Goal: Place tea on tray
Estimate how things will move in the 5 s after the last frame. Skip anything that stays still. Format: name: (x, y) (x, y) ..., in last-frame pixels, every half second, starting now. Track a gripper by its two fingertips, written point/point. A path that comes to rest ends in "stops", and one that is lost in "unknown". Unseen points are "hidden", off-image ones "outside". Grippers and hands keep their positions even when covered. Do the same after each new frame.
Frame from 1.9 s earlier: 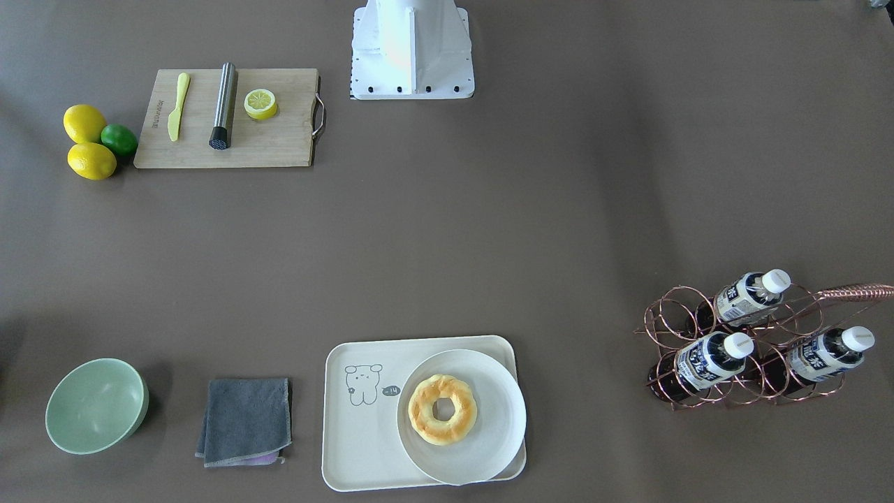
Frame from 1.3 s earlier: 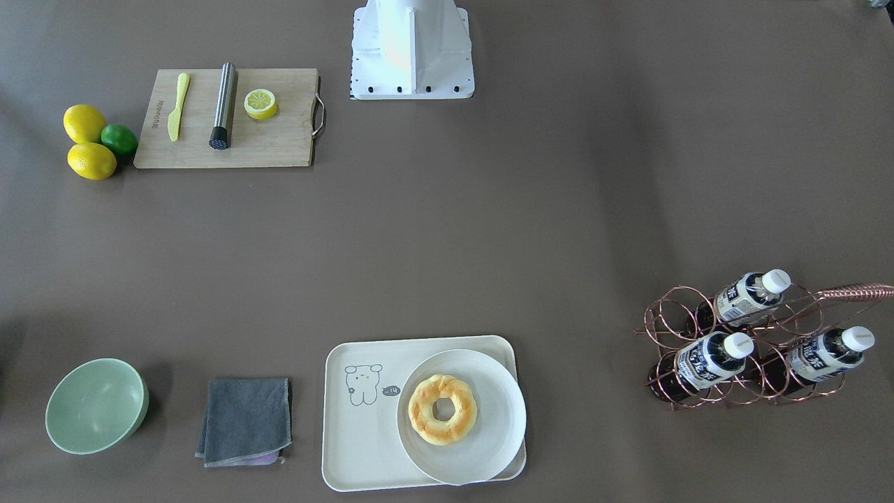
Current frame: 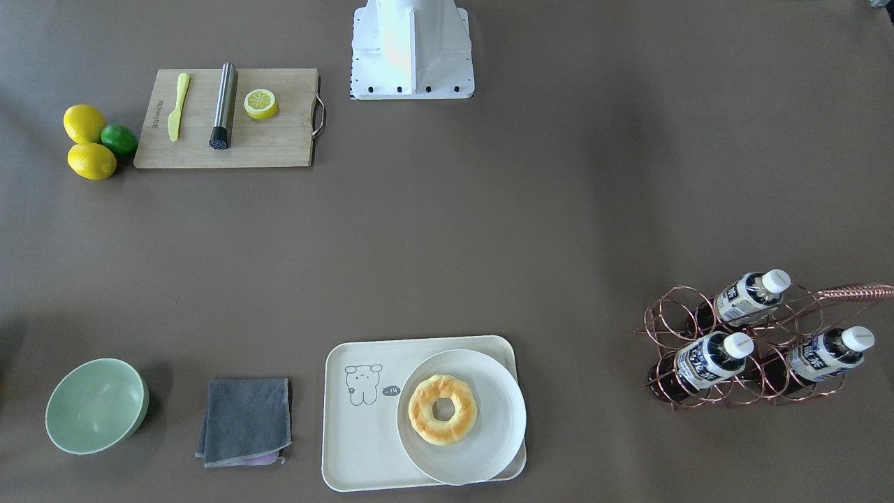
robot's left gripper: outside outside outside outside/(891, 207) (867, 259)/(797, 241) (822, 269)/(757, 255) (819, 279)/(764, 270) (815, 285)/(765, 277) (793, 289)/(749, 283) (781, 288)/(742, 282) (781, 284)/(743, 277)

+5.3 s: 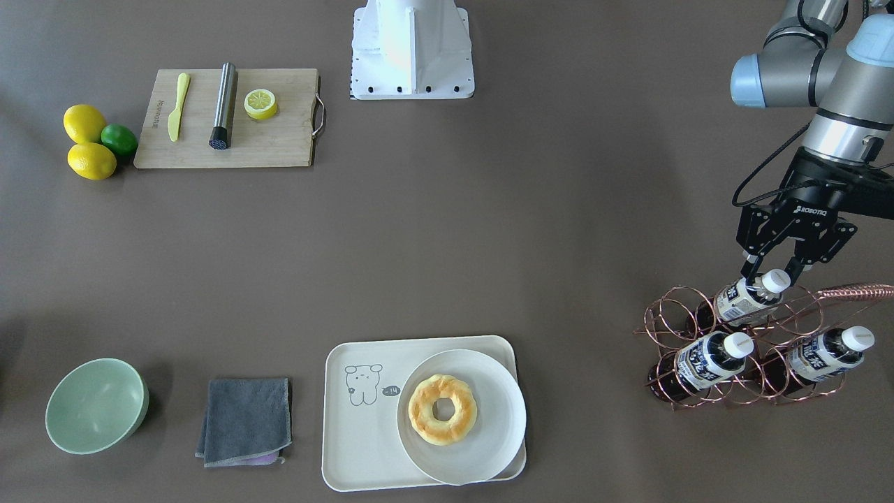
dark tea bottle with white cap: (732, 303) (732, 303) (744, 297) (761, 289) (778, 280) (781, 256) (697, 239) (577, 226) (456, 214) (425, 208) (420, 204)
robot's left gripper: (784, 284)/(746, 277) (797, 287)/(758, 281) (794, 290)/(760, 284) (798, 290)/(775, 286) (834, 271)/(809, 267) (870, 227)/(842, 222) (738, 223)/(711, 215) (535, 210)/(512, 202) (446, 194)/(427, 186) (426, 180)/(407, 172) (424, 178)/(405, 171)

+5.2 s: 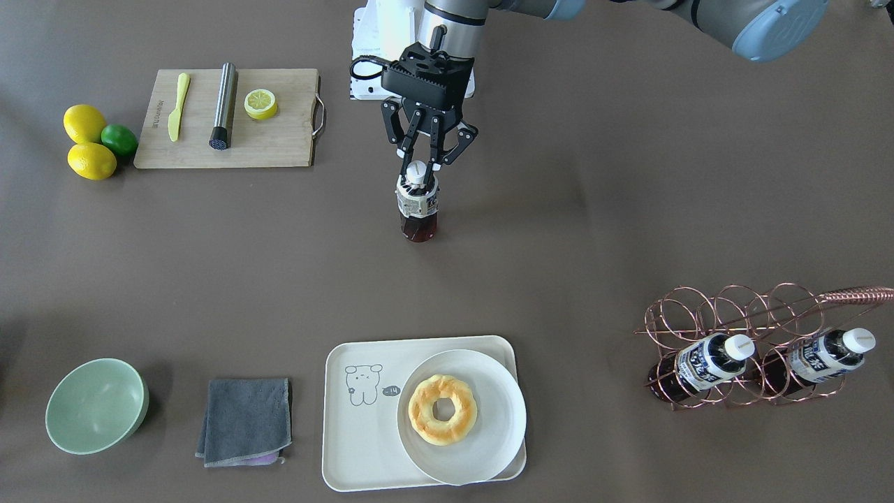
robot's left gripper: (425, 179)/(406, 171) (437, 181)/(402, 167) (505, 169)/(447, 145) (678, 165)/(615, 142) (861, 160)/(790, 140) outside/(877, 148) outside/(886, 145) outside stops
robot's right gripper: outside outside outside outside (192, 186)/(131, 207) (368, 161)/(305, 170) (419, 152)/(358, 154) (440, 153)/(383, 152) (441, 165)/(388, 164) (447, 179)/(398, 179) (440, 179)/(396, 179)

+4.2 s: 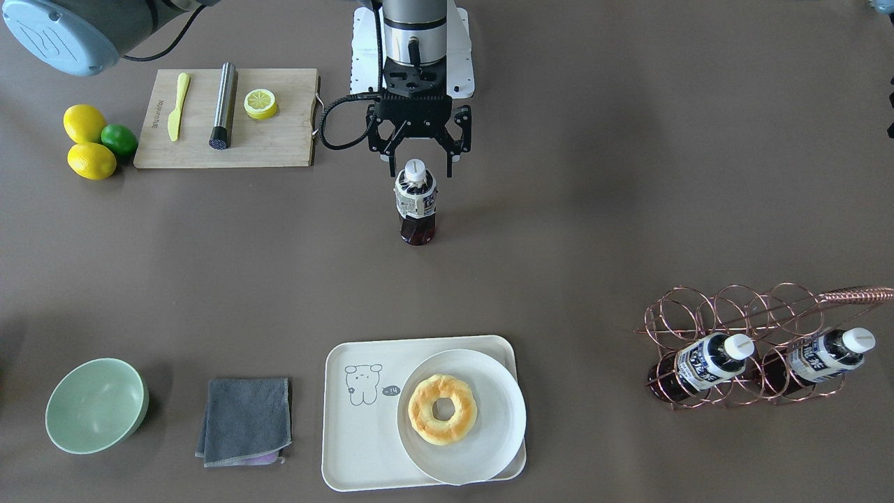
dark tea bottle with white cap: (416, 204) (416, 204) (416, 204) (414, 207) (392, 237) (369, 268) (355, 300) (352, 335) (350, 371) (350, 379) (352, 380)
robot's right gripper: (447, 174)/(396, 174) (444, 180)/(399, 180) (438, 180)/(397, 179) (434, 181)/(399, 181) (423, 187)/(402, 187) (381, 229)/(357, 228) (350, 306)/(325, 306) (344, 365)/(319, 364) (345, 378)/(320, 377) (347, 378)/(322, 377) (363, 376)/(315, 374)

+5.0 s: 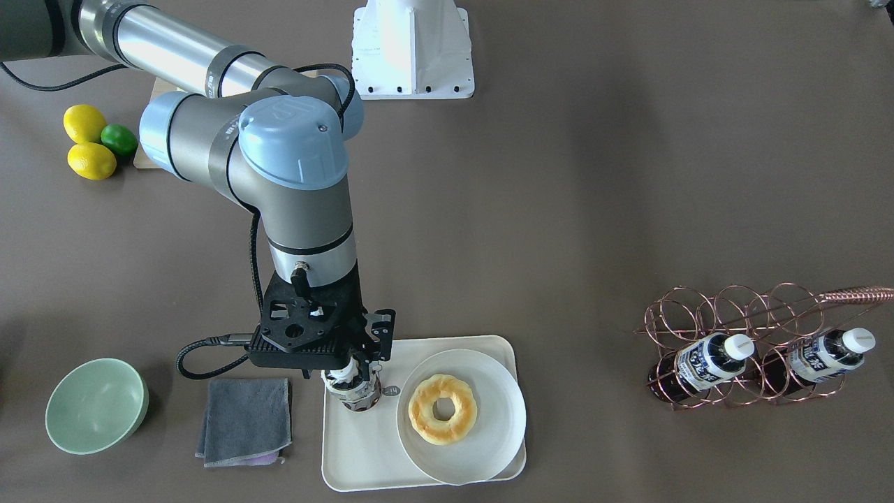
robot's right gripper: (365, 375)/(314, 373) (364, 365)/(289, 364) (178, 334)/(100, 341) (16, 261)/outside outside outside outside outside stops

